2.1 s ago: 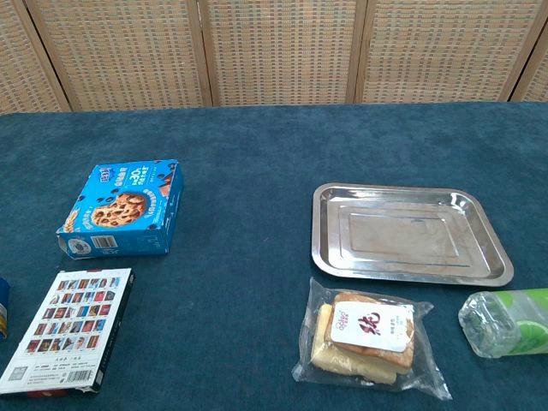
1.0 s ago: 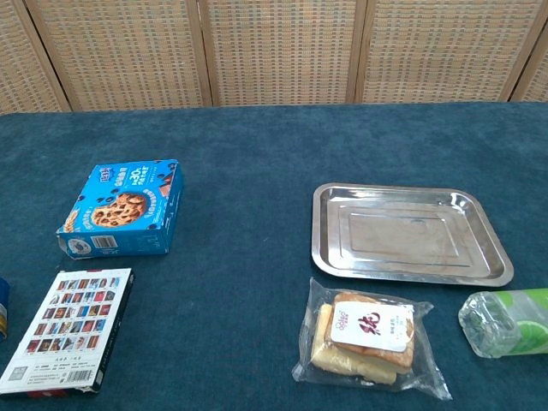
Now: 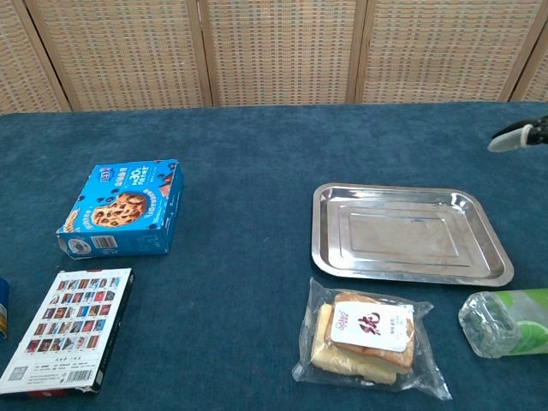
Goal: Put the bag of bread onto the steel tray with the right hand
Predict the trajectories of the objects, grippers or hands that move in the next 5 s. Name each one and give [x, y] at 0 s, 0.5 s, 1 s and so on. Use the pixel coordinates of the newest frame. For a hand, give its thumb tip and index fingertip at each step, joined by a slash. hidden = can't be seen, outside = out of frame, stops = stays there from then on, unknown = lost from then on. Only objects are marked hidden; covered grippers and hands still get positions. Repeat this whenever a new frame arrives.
clear bag of bread: [367, 339] [367, 339] [367, 339] [367, 339] [367, 339] [367, 339] [367, 339] [367, 339] [362, 337] [377, 359] [373, 326]
silver and black robot hand: [546, 235]/[490, 148] [543, 279]/[426, 188] [514, 319]/[391, 235] [487, 333]/[368, 256] [473, 338]/[356, 266] [459, 341]/[344, 271] [457, 369]/[332, 292] [426, 395]/[320, 317] [412, 402]/[307, 331] [411, 390]/[320, 353] [393, 361]/[319, 323]

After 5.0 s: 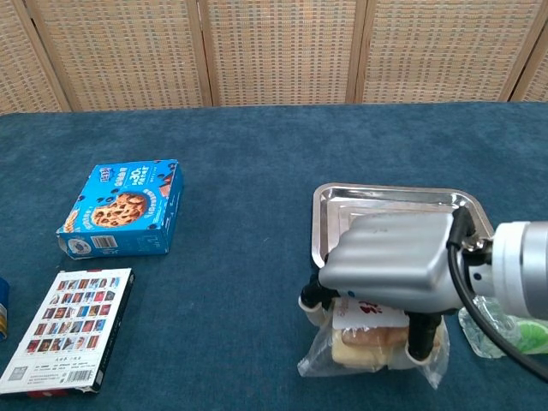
clear bag of bread: [373, 326] [369, 232] [381, 192] [382, 181] [391, 176] [408, 171] [439, 176] [448, 217] [450, 247] stops
silver and black robot hand: [393, 361]/[319, 323] [380, 266]/[318, 225] [385, 222]/[332, 187] [385, 207]/[334, 175] [394, 201]/[342, 170] [410, 196]/[358, 165] [439, 200]/[372, 157] [463, 199]/[384, 148] [473, 193]/[390, 140] outside outside

